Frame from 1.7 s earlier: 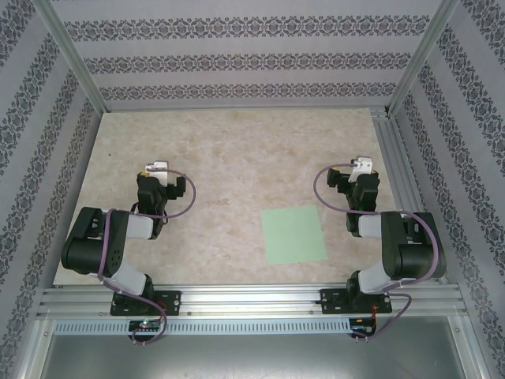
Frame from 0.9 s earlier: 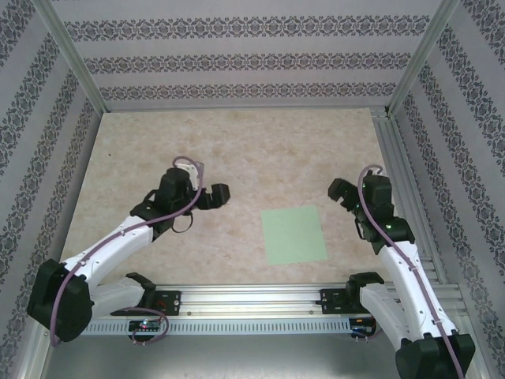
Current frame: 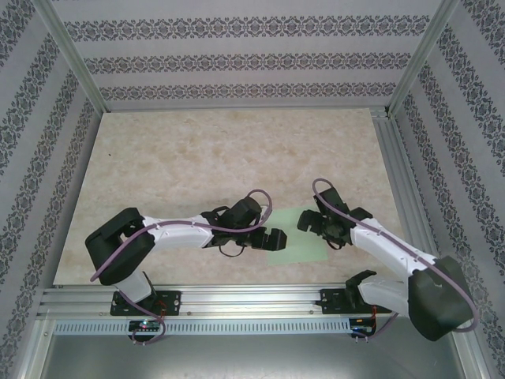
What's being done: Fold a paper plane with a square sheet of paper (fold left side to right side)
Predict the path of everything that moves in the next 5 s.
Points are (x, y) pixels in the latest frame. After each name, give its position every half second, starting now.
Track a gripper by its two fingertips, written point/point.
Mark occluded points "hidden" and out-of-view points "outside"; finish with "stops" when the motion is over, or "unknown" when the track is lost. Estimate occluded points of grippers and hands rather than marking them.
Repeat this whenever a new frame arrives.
light green paper sheet: (294, 235) (294, 235) (294, 235) (292, 233) (289, 233) (286, 231) (265, 208) (251, 163) (257, 144) (260, 146) (260, 151)
robot's left gripper: (261, 242)/(284, 244) (264, 246)/(287, 246) (265, 245)/(287, 245) (265, 245)/(287, 245) (266, 245)/(287, 245) (271, 244)/(281, 243) (259, 223)/(266, 221) (244, 175)/(247, 172) (251, 156)/(252, 155) (251, 160)/(252, 158) (230, 163)/(239, 157)
robot's right gripper: (304, 225)/(329, 235) (299, 223)/(323, 231) (298, 225)/(320, 232) (289, 227)/(312, 233) (282, 231)/(302, 237) (287, 225)/(305, 233) (297, 198)/(309, 208) (286, 176)/(287, 185) (278, 150)/(273, 157) (275, 147)/(272, 150) (278, 152)/(278, 152)

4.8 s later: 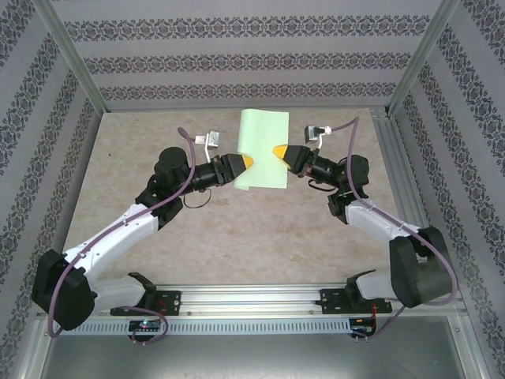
light green paper sheet: (260, 149) (269, 151) (264, 158) (258, 162) (256, 175) (252, 197) (247, 219) (250, 219) (253, 220) stops
robot's left gripper: (249, 164)/(252, 161) (202, 167)/(213, 160) (210, 165)/(216, 172) (230, 162)/(232, 172) (237, 164)/(237, 166) (235, 176)/(236, 176) (228, 214)/(229, 214) (228, 215)/(235, 213) (238, 208)/(247, 204) (245, 212)/(254, 208) (248, 214)/(257, 210)
robot's right gripper: (273, 151)/(273, 151) (279, 149)/(279, 149) (270, 164)/(270, 164) (276, 169)/(276, 169) (288, 160)/(288, 160) (291, 172)/(302, 171) (296, 197)/(311, 202) (291, 205)/(304, 209) (280, 206)/(289, 210) (271, 199)/(278, 204) (257, 198)/(263, 203)

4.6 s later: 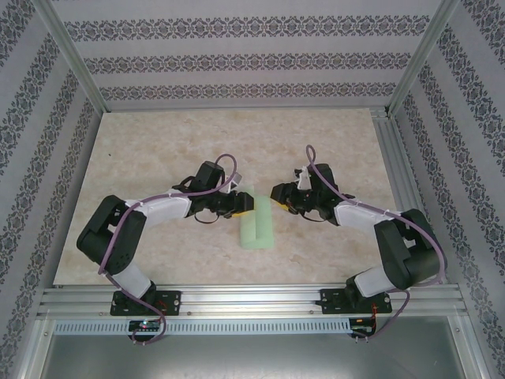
robot's left gripper: (246, 212)/(255, 208) (248, 214)/(257, 210) (248, 214)/(257, 210) (231, 213)/(243, 211) (238, 223)/(251, 222) stops
robot's right gripper: (268, 196)/(274, 202) (255, 197)/(260, 202) (255, 202)/(255, 202) (261, 204)/(261, 204) (266, 204)/(266, 205) (277, 194)/(282, 198) (282, 203)/(288, 206) (279, 204)/(284, 208) (274, 209)/(279, 212) (271, 212)/(276, 214) (270, 213)/(275, 216)

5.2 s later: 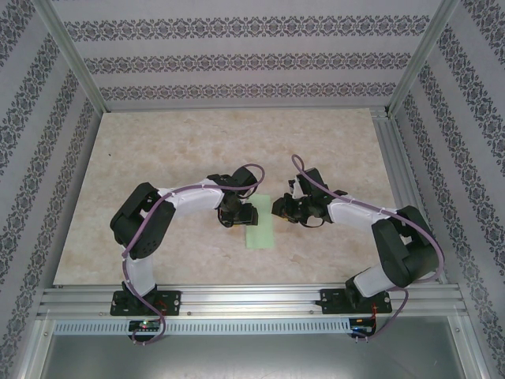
robot's left gripper: (239, 226)/(252, 225) (239, 226)/(253, 225) (239, 226)/(253, 225) (239, 226)/(254, 225) (239, 226)/(253, 225) (239, 226)/(253, 225) (239, 226)/(253, 225) (239, 226)/(253, 225) (242, 222)/(256, 220) (254, 215)/(260, 214) (252, 221)/(254, 221)
robot's right gripper: (272, 213)/(276, 215) (273, 211)/(277, 214) (273, 211)/(277, 214) (273, 212)/(277, 214) (272, 214)/(276, 216) (268, 219)/(273, 221) (267, 220)/(270, 222) stops

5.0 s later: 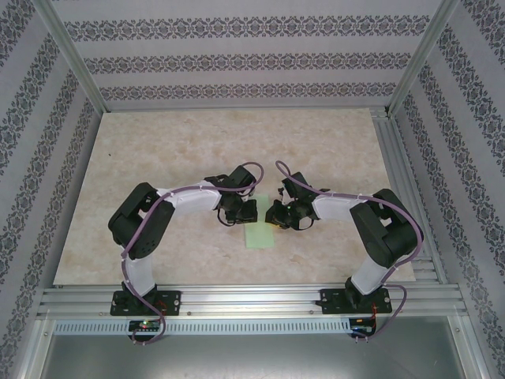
robot's left gripper: (251, 221)/(254, 221) (248, 223)/(250, 223) (248, 223)/(250, 223) (248, 224)/(250, 223) (250, 225)/(252, 225) (252, 235)/(254, 235) (258, 242)/(260, 242) (259, 249)/(262, 250) (256, 239)/(259, 239) (255, 230)/(257, 230) (257, 235)/(260, 235)
robot's right gripper: (266, 223)/(269, 224) (266, 222)/(269, 224) (259, 203)/(262, 204) (255, 205)/(257, 206) stops

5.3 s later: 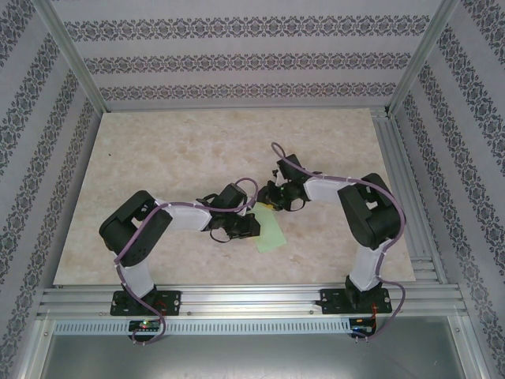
robot's left gripper: (257, 235)/(259, 234) (257, 235)/(259, 234) (256, 235)/(258, 234) (256, 234)/(259, 233) (258, 229)/(260, 228) (254, 229)/(256, 229) (247, 220)/(249, 220) (233, 205)/(235, 204) (249, 210)/(251, 209) (246, 208)/(248, 208) (238, 200)/(240, 200)
robot's right gripper: (258, 202)/(262, 205) (282, 207)/(286, 209) (272, 241)/(275, 243) stops

